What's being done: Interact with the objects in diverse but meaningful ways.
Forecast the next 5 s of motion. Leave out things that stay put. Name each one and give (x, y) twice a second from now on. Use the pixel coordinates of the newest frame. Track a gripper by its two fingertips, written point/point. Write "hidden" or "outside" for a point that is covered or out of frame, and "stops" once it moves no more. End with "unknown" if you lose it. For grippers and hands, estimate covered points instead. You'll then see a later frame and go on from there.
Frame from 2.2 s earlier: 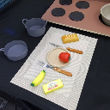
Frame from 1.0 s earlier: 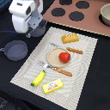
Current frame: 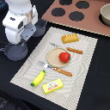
gray long-handled pan: (15, 50) (15, 50) (15, 50) (15, 50) (16, 52) (15, 50) (18, 42) (27, 31) (38, 20) (48, 12) (54, 8)
gripper: (23, 42)/(31, 33) (22, 45)/(30, 36) (22, 47)/(30, 38) (23, 48)/(29, 41) (25, 47)/(26, 45) (26, 44)/(26, 44) (25, 36)/(25, 36) (34, 23)/(34, 22) (46, 11)/(46, 11) (52, 4)/(52, 4) outside

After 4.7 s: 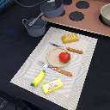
gray long-handled pan: (51, 10) (56, 6) (60, 4) (60, 3) (57, 3) (55, 2) (53, 2) (54, 3) (54, 6) (55, 7) (56, 8)
gripper: (54, 2)/(54, 2) outside outside outside outside outside outside outside (62, 1)/(62, 1) (63, 2)/(63, 2) (65, 3)/(65, 3)

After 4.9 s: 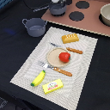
gray long-handled pan: (56, 8) (57, 9) stops
gripper: (64, 3)/(64, 3) (66, 4)/(66, 4) (65, 5)/(67, 3) (64, 2)/outside outside outside outside (74, 2)/outside (73, 11)/(86, 6) (71, 19)/(81, 12) (72, 25)/(76, 16)

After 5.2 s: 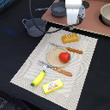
toy bread loaf: (70, 38) (70, 38) (70, 38) (70, 38) (70, 38) (70, 38) (70, 39) (71, 39) (77, 32) (77, 23) (72, 21)
gripper: (73, 26)/(74, 17) (72, 28)/(71, 20) (71, 32)/(70, 23) (70, 35)/(70, 26) (70, 38)/(69, 29) (70, 42)/(70, 32) (70, 42)/(70, 33) (71, 42)/(71, 36) (77, 34)/(77, 28) (78, 23)/(77, 17) (72, 23)/(72, 16)

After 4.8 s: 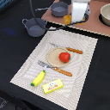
toy bread loaf: (74, 20) (66, 24) (57, 31) (48, 40) (44, 44) (40, 48) (38, 51) (37, 52) stops
gripper: (74, 21)/(74, 15) (65, 26)/(66, 19) (56, 32)/(58, 25) (46, 41)/(49, 34) (37, 47)/(40, 41) (36, 50)/(40, 44) (35, 51)/(39, 45) (34, 53)/(40, 42) (38, 46)/(47, 36) (44, 43)/(55, 34) (50, 47)/(60, 37)

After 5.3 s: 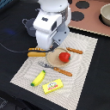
red toy tomato: (65, 57) (65, 57) (65, 57) (65, 57) (65, 57) (65, 58) (65, 58) (68, 56) (74, 45) (71, 30) (65, 21)
gripper: (53, 48)/(62, 37) (58, 52)/(67, 41) (59, 55)/(67, 44) (60, 58)/(69, 47) (60, 60)/(69, 50) (59, 62)/(68, 51) (60, 60)/(65, 54) (64, 59)/(69, 53) (71, 46)/(76, 39) (67, 31)/(72, 25) (60, 22)/(64, 16)

